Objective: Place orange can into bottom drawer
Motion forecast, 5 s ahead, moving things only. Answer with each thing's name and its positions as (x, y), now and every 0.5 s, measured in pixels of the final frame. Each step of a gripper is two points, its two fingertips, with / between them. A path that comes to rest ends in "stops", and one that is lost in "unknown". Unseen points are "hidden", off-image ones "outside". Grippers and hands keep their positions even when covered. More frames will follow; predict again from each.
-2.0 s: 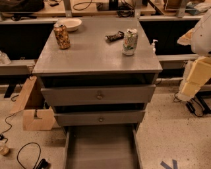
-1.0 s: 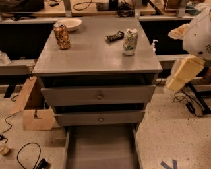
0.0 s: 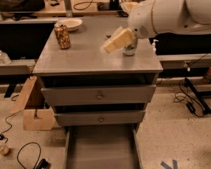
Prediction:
robot gripper with yellow fingers: (102, 50)/(121, 5) (99, 48)/(120, 2) (93, 49)/(113, 6) (75, 49)/(96, 16) (59, 49)/(81, 22) (54, 46)/(73, 21) (49, 42)/(64, 21) (50, 37)/(61, 21) (51, 34)/(58, 23) (53, 35)/(61, 21) (55, 38)/(63, 22)

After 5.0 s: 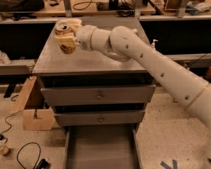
orange can: (65, 39) (75, 51) (85, 58) (85, 66) (88, 87) (91, 110) (93, 123) (92, 127) (88, 138) (84, 144) (83, 148)
robot gripper with yellow fingers: (55, 38)/(63, 22) (65, 53)/(74, 36) (75, 61)/(84, 44) (75, 68)/(85, 51) (78, 92)/(87, 74) (82, 116)/(89, 98) (86, 131)/(92, 113) (84, 133)/(91, 116) (81, 144)/(86, 127) (78, 151)/(83, 135) (77, 153)/(81, 138)

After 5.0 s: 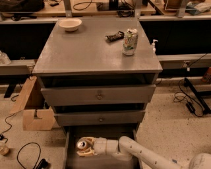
orange can: (83, 148) (83, 147) (85, 144) (87, 143) (90, 144) (92, 144) (91, 145) (90, 145) (90, 146) stops
robot gripper with yellow fingers: (77, 153)/(81, 138) (78, 151)/(82, 137) (79, 148)/(84, 135) (82, 146)/(86, 134) (85, 147)/(90, 136) (87, 148)/(92, 137) (86, 149)/(91, 137) (86, 149)/(91, 137) (86, 153)/(92, 135) (87, 157)/(94, 132) (90, 159)/(98, 132)

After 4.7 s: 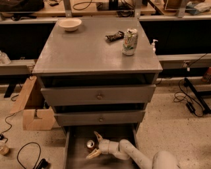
robot gripper with yellow fingers: (87, 158)/(95, 132) (92, 160)/(100, 132) (97, 161)/(105, 132) (100, 160)/(110, 131) (104, 159)/(114, 129) (110, 153)/(121, 123) (117, 145)/(126, 113) (124, 136)/(129, 103) (131, 133)/(136, 99) (141, 130)/(146, 95) (156, 123)/(162, 86)

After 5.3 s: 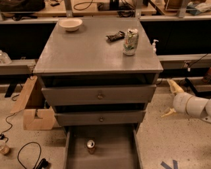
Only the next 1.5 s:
robot gripper with yellow fingers: (162, 117)/(168, 80) (165, 106)/(172, 69) (169, 100)/(177, 62) (183, 102)/(192, 59)

